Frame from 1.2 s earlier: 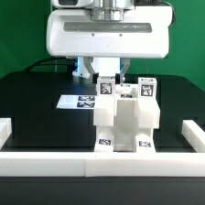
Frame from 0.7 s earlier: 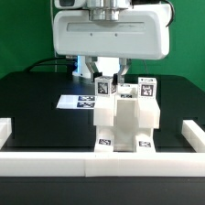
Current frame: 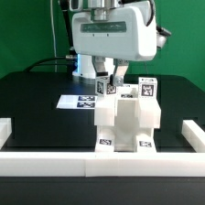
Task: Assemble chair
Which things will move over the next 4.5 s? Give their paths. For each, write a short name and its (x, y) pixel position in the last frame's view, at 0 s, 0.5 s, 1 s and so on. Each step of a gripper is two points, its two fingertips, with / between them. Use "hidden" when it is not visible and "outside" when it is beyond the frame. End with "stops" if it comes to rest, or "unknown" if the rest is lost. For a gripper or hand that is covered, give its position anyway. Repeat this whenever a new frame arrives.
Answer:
gripper: (104, 82)/(114, 85) (97, 82)/(122, 86) (92, 82)/(126, 85) (90, 83)/(127, 84) (88, 84)/(124, 84) (94, 84)/(115, 84) (97, 84)/(113, 84) (98, 83)/(114, 84) (102, 82)/(117, 84) (95, 82)/(126, 86)

